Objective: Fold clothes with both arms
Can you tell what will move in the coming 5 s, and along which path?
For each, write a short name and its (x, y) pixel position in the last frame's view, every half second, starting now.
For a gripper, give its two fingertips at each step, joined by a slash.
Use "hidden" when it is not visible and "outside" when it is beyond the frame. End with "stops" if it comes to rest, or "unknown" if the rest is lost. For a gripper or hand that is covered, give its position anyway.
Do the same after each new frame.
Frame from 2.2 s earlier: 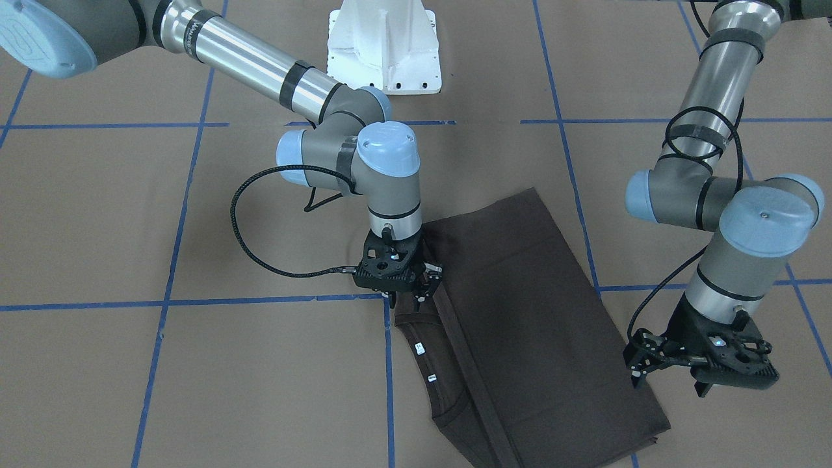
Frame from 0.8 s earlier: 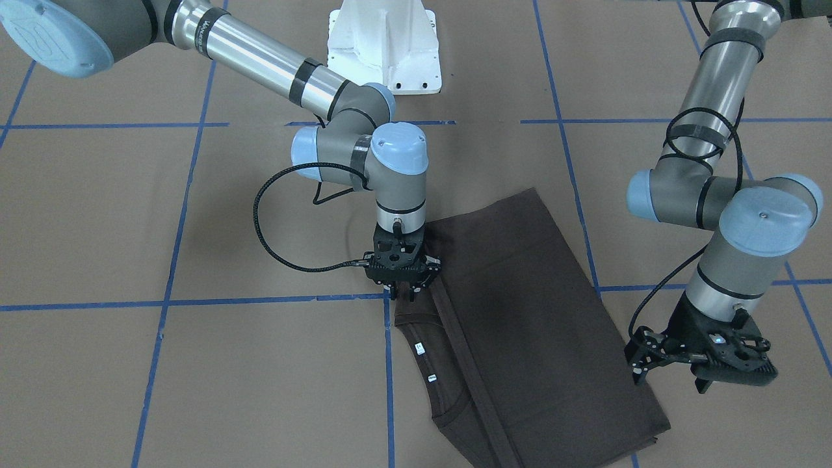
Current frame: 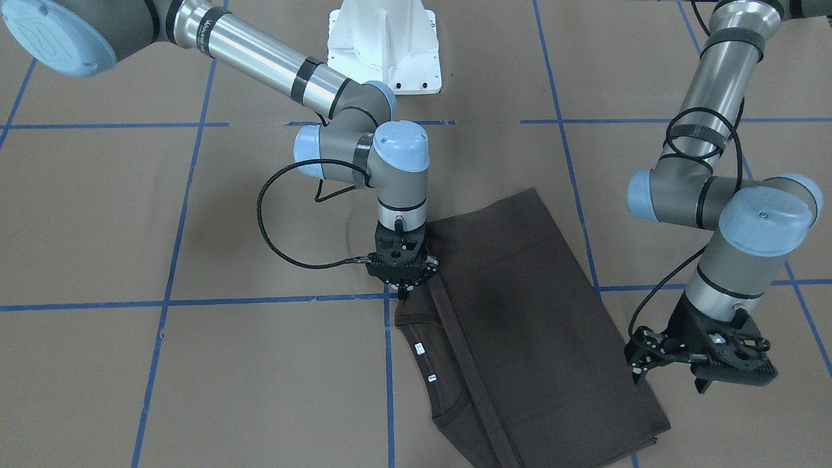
dark brown T-shirt: (529, 339) (521, 333) (456, 294) (396, 258) (390, 253) (383, 247) (377, 243) stops
robot's left gripper: (694, 388)/(636, 380) (689, 387)/(632, 379) (683, 386)/(626, 378) (676, 385)/(619, 376) (670, 383)/(613, 373) (667, 382)/(610, 372) (664, 381)/(608, 371) (662, 379)/(606, 369) (661, 379)/(605, 369) stops
robot's right gripper: (405, 296)/(403, 296) (401, 289)/(400, 289) (360, 238)/(360, 238) (313, 174)/(313, 174) (301, 166)/(299, 166) (319, 155)/(297, 157) (354, 129)/(312, 133) (344, 123)/(318, 125) (340, 121)/(322, 123) (330, 125)/(330, 125) (314, 130)/(313, 130)

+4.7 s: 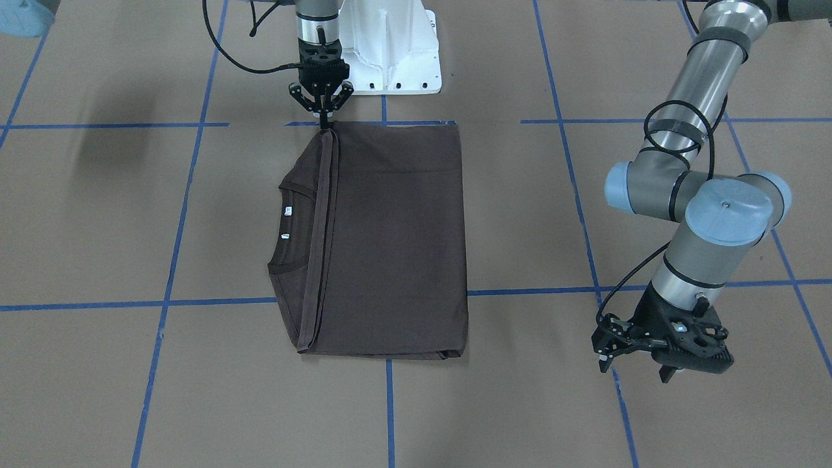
robot's left gripper: (658, 378)/(602, 368) (655, 377)/(599, 366) (646, 373)/(591, 363) (568, 313)/(520, 304) (492, 199)/(456, 194) (455, 154)/(439, 154) (453, 145)/(439, 146) (449, 131)/(434, 131) (447, 124)/(431, 124) (440, 122)/(435, 122) (436, 122)/(436, 122)
robot's right gripper: (325, 127)/(325, 127) (307, 130)/(307, 130) (323, 128)/(297, 128) (337, 121)/(297, 126) (333, 129)/(295, 132) (329, 135)/(291, 137) stops

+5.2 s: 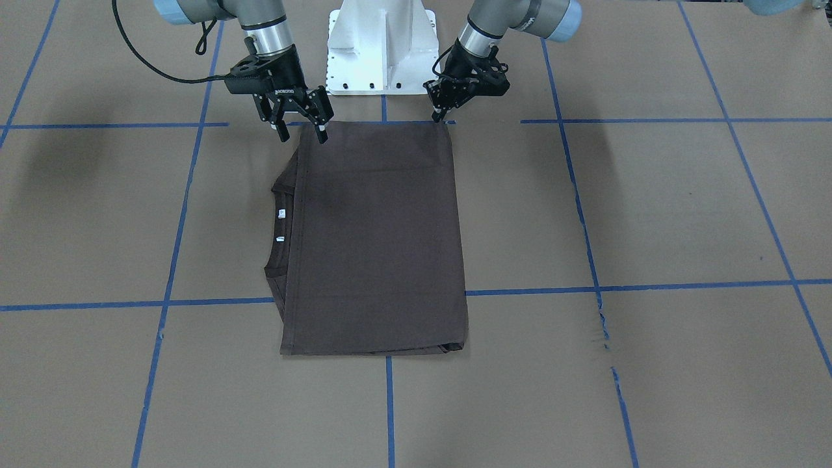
dark brown T-shirt: (373, 241) (373, 241) (373, 241) (373, 241) (373, 241) (373, 240) (374, 238) (375, 235) (382, 195) (389, 159) (390, 185)
robot's left gripper: (436, 121)/(435, 121) (434, 120)/(433, 120) (433, 120)/(433, 120) (434, 120)/(433, 120) (434, 121)/(434, 121) (433, 120)/(433, 120) (433, 120)/(433, 120) (433, 99)/(433, 99) (450, 22)/(450, 22) (454, 54)/(453, 54) (463, 125)/(463, 125)
robot's right gripper: (324, 142)/(288, 141) (321, 162)/(289, 154) (322, 159)/(290, 151) (323, 155)/(292, 148) (323, 155)/(303, 149) (323, 153)/(308, 149) (316, 150)/(314, 150) (318, 141)/(316, 141) (310, 80)/(308, 80) (317, 97)/(315, 96) (327, 169)/(325, 168)

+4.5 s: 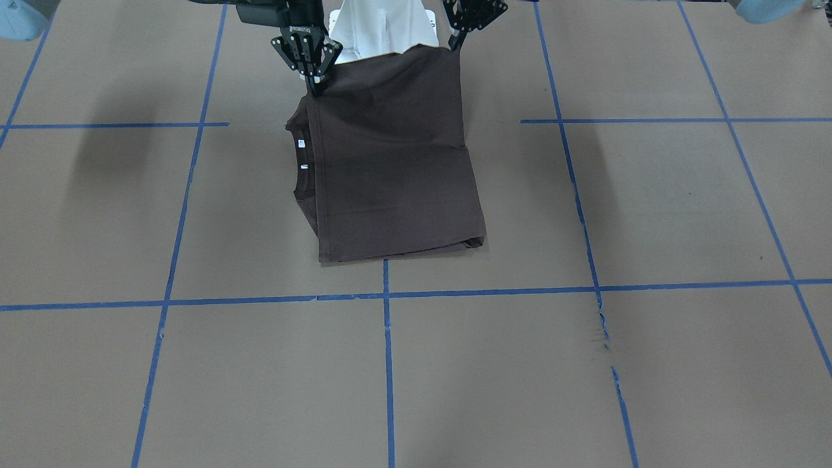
dark brown T-shirt: (389, 157) (390, 183) (391, 208) (391, 210) (391, 211) (391, 212) (391, 212) (391, 212) (392, 217) stops
robot's left gripper: (453, 49)/(453, 49) (462, 122)/(462, 122) (473, 184)/(473, 184) (477, 225)/(476, 225) (491, 227)/(469, 228) (511, 225)/(466, 223) stops
robot's right gripper: (317, 94)/(315, 93) (326, 162)/(324, 162) (332, 228)/(330, 227) (330, 241)/(328, 240) (348, 240)/(330, 236) (388, 222)/(343, 217) (393, 208)/(349, 208) (380, 214)/(336, 217) (354, 249)/(307, 251) (315, 297)/(263, 296) (312, 300)/(258, 302)

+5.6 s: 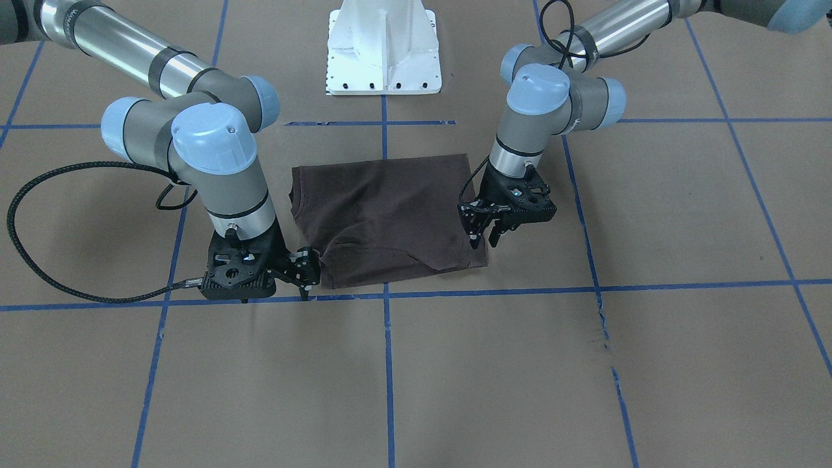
robot's left gripper: (491, 245)/(473, 246) (489, 249)/(475, 250) (483, 250)/(483, 250) (490, 253)/(490, 253) (498, 259)/(497, 259) (526, 267)/(497, 267) (538, 265)/(492, 264) (537, 265)/(491, 264) (536, 265)/(491, 264) (535, 264)/(489, 262) (548, 244)/(500, 238)
robot's right gripper: (304, 296)/(250, 299) (300, 297)/(246, 299) (298, 298)/(244, 300) (297, 298)/(243, 300) (298, 298)/(244, 300) (320, 288)/(267, 289) (357, 260)/(309, 263) (358, 253)/(312, 256) (325, 281)/(277, 284) (265, 310)/(211, 315) (159, 300)/(95, 313)

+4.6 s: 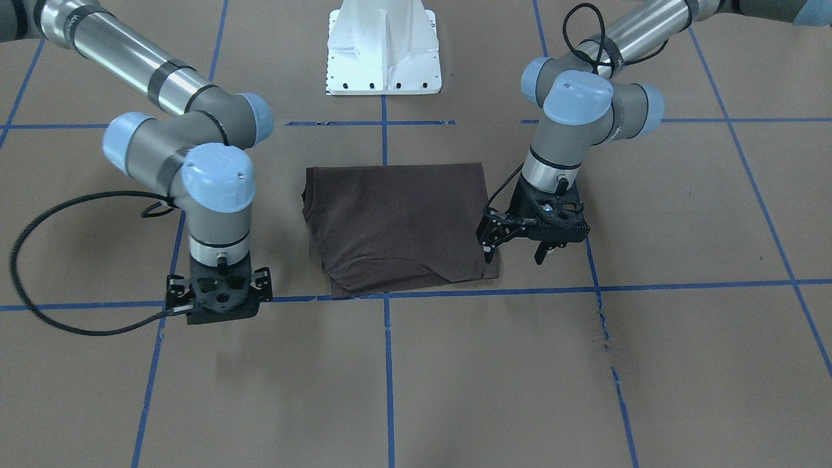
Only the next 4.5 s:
robot's left gripper: (535, 262)/(488, 260) (566, 240)/(517, 232) (728, 229)/(669, 217) outside/(824, 178) outside outside outside outside stops
robot's right gripper: (250, 312)/(195, 319) (123, 294)/(57, 308) outside outside outside outside stops

